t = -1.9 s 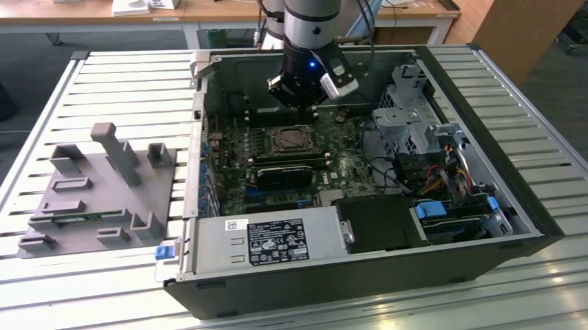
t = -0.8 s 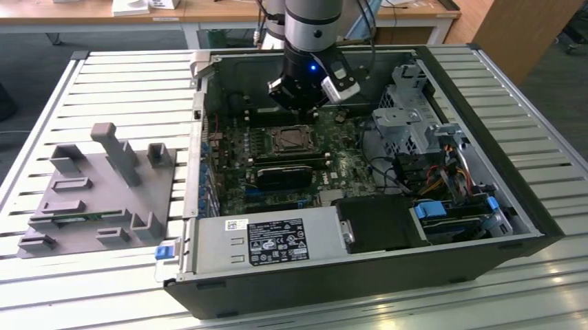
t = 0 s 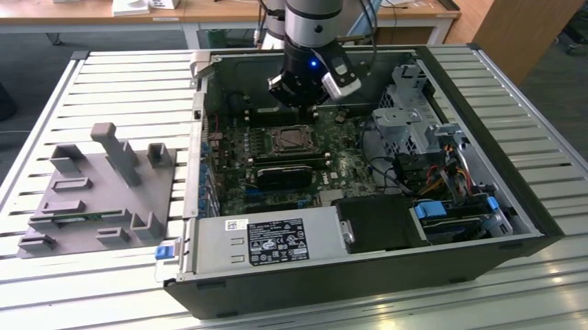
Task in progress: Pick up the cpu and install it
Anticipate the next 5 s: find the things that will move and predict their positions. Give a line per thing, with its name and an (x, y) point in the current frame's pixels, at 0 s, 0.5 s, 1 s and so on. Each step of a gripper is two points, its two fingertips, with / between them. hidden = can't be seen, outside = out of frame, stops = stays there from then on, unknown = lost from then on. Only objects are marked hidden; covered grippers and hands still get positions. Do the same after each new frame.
gripper: (302, 126)/(301, 126) (302, 124)/(301, 124) (302, 121)/(302, 121) (302, 123)/(302, 123) (304, 128)/(303, 128) (304, 130)/(304, 130) (304, 131)/(304, 131) (304, 131)/(304, 131) (304, 132)/(304, 132) (304, 136)/(303, 136) (299, 138)/(299, 138)

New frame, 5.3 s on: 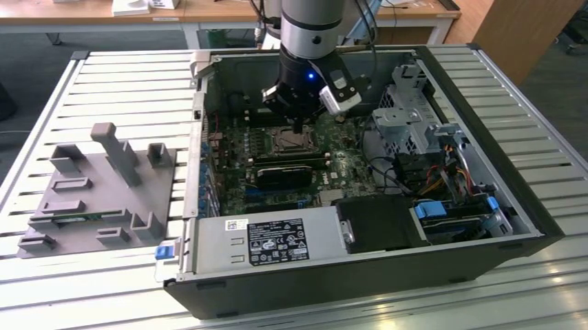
gripper: (298, 139)/(298, 139) (297, 139)/(297, 139) (297, 141)/(297, 141) (297, 142)/(297, 142) (297, 142)/(297, 142) (297, 144)/(297, 144) (295, 146)/(294, 146) (293, 147)/(293, 147) stops

